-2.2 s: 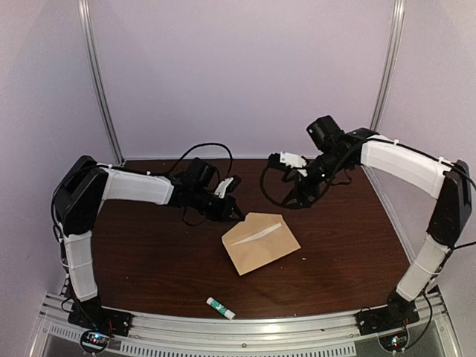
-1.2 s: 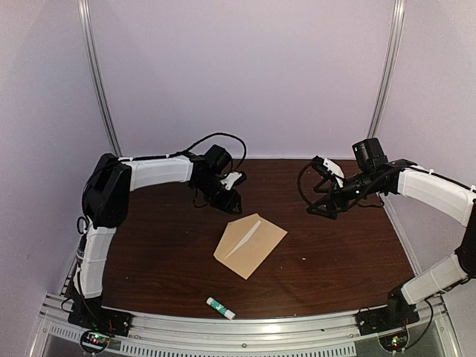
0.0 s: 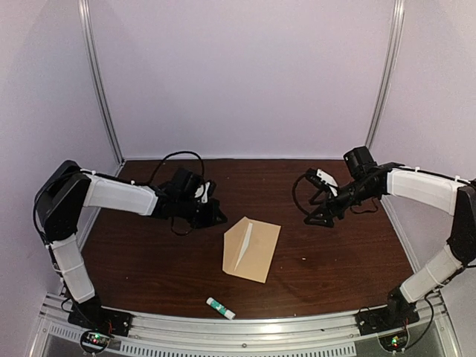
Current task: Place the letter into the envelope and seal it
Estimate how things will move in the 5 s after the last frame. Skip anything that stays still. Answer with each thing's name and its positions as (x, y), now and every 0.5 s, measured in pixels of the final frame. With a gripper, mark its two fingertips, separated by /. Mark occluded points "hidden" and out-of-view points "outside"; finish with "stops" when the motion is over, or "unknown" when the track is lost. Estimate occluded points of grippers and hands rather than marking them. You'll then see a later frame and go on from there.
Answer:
green and white glue stick: (220, 308) (220, 308) (220, 308) (220, 308) (220, 308) (220, 308) (220, 308) (220, 308) hidden (261, 270) (261, 240)
white glue cap: (230, 315) (230, 315) (230, 315) (230, 315) (230, 315) (230, 315) (230, 315) (230, 315) hidden (274, 268) (270, 233)
robot's left gripper: (227, 221)/(227, 221) (236, 200)/(246, 200) (232, 228)/(237, 228) (237, 235)/(237, 235) (229, 236)/(229, 236) (210, 222)/(220, 222) (208, 215)/(215, 225) (223, 282)/(218, 301) (217, 301)/(211, 313) (230, 294)/(228, 300) (262, 233)/(264, 238)
robot's right gripper: (305, 221)/(310, 203) (305, 225)/(309, 208) (305, 227)/(309, 209) (305, 228)/(309, 210) (306, 229)/(309, 210) (306, 229)/(309, 210) (306, 218)/(312, 198) (315, 197)/(326, 184) (316, 203)/(326, 190) (317, 202)/(326, 189) (313, 189)/(316, 175)

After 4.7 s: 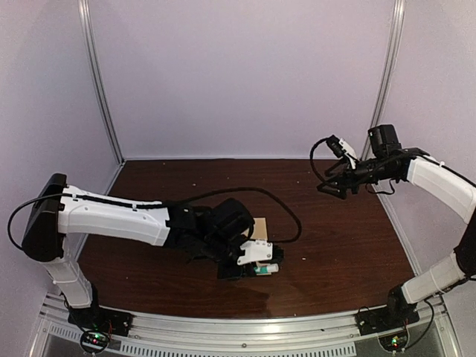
green and white glue stick: (261, 270) (261, 220) (266, 221) (266, 220) (266, 222) (266, 224) (266, 225) (266, 226) (266, 227) stops
white glue cap: (274, 268) (268, 210) (271, 208) (271, 208) (271, 209) (271, 211) (272, 213) (272, 214) (273, 216) stops
robot's left gripper: (254, 269)/(254, 275) (258, 226)/(261, 229) (263, 224)/(265, 228) (263, 224)/(265, 227) (265, 224)/(269, 232) (267, 229)/(269, 232) (268, 226)/(269, 229) (266, 231)/(267, 234) (267, 233)/(268, 236) stops
robot's right gripper: (318, 188)/(325, 174) (293, 198)/(293, 183) (271, 212)/(269, 202) (270, 211)/(269, 209) (271, 214)/(270, 212) (269, 216)/(268, 214) (281, 199)/(279, 193) (280, 205)/(278, 199) (277, 207)/(276, 202) (277, 212)/(275, 207) (275, 217)/(274, 213)

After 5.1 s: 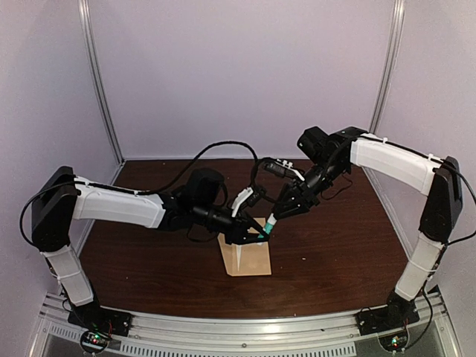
white glue cap: (273, 219) (273, 219) (274, 217) (277, 211) (298, 188) (330, 200) (341, 222) (337, 226) (335, 228) stops
robot's right gripper: (275, 218)/(274, 214) (275, 219)/(274, 215) (275, 220)/(274, 218) (280, 211)/(279, 208) (301, 186)/(301, 184) (332, 200)/(333, 198) (342, 222)/(344, 219) (336, 226)/(338, 223) (332, 228)/(335, 224) (332, 231)/(336, 225) (319, 192)/(325, 184)

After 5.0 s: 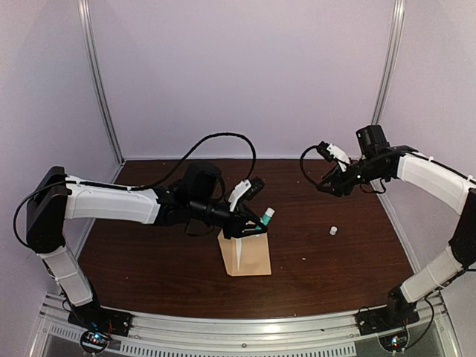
green and white glue stick: (264, 222) (268, 214) (271, 204) (272, 202) (271, 204) (271, 203) (271, 204) (272, 198) (265, 174) (257, 155) (259, 154)
robot's left gripper: (264, 226)/(266, 230) (268, 219)/(269, 222) (273, 207)/(275, 210) (274, 205)/(276, 208) (276, 200)/(280, 206) (273, 206)/(277, 212) (273, 205)/(277, 212) (275, 206)/(277, 209) (265, 172)/(268, 172) (262, 153)/(264, 153) (263, 153)/(265, 153)
robot's right gripper: (317, 189)/(323, 181) (284, 185)/(284, 176) (276, 195)/(274, 188) (275, 193)/(274, 190) (273, 199)/(272, 197) (272, 196)/(272, 194) (273, 198)/(273, 195) (274, 197)/(273, 193) (296, 151)/(300, 144) (271, 170)/(276, 162) (268, 170)/(272, 163)

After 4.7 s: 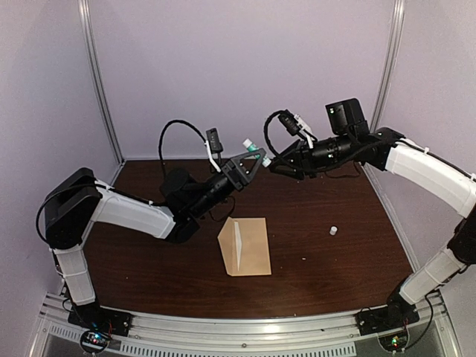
green and white glue stick: (257, 152) (260, 154) (262, 156) (263, 161) (262, 163) (261, 158) (260, 158) (261, 157) (261, 157) (263, 157) (266, 165)
robot's left gripper: (262, 152)/(263, 151) (265, 154)/(266, 153) (267, 157)/(268, 157) (270, 164)/(271, 166) (260, 154)/(262, 154) (263, 157)/(266, 156) (262, 156)/(265, 155) (262, 155)/(266, 155) (264, 156)/(268, 156) (265, 156)/(268, 155) (275, 166)/(276, 167)
robot's right gripper: (270, 169)/(274, 162) (267, 171)/(270, 165) (268, 170)/(269, 168) (272, 180)/(270, 180) (272, 185)/(277, 172) (262, 179)/(268, 167) (265, 176)/(269, 167) (265, 175)/(269, 167) (265, 175)/(269, 166) (267, 172)/(269, 167) (274, 187)/(273, 186)

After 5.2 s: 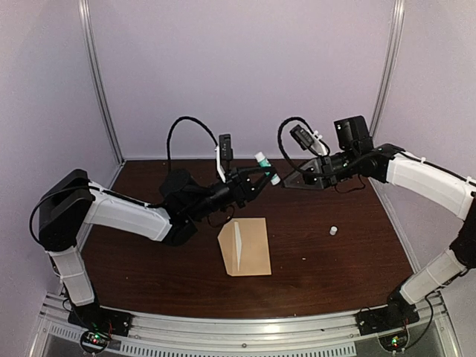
green and white glue stick: (267, 168) (254, 161) (256, 161) (255, 161) (255, 161) (260, 156) (262, 161) (259, 162) stops
robot's left gripper: (272, 167)/(274, 168) (258, 161)/(261, 160) (259, 162)/(262, 161) (259, 161)/(262, 160) (260, 161)/(262, 160) (264, 152)/(266, 151) (267, 162)/(269, 162) (262, 162)/(264, 161) (260, 161)/(262, 160) (260, 161)/(262, 160) (262, 158)/(264, 157)
robot's right gripper: (284, 184)/(280, 184) (277, 171)/(284, 158) (264, 175)/(270, 164) (263, 176)/(268, 168) (263, 176)/(266, 171) (270, 164)/(271, 164) (287, 148)/(288, 147) (274, 172)/(281, 162) (266, 179)/(271, 170) (263, 176)/(267, 170) (268, 172)/(269, 170)

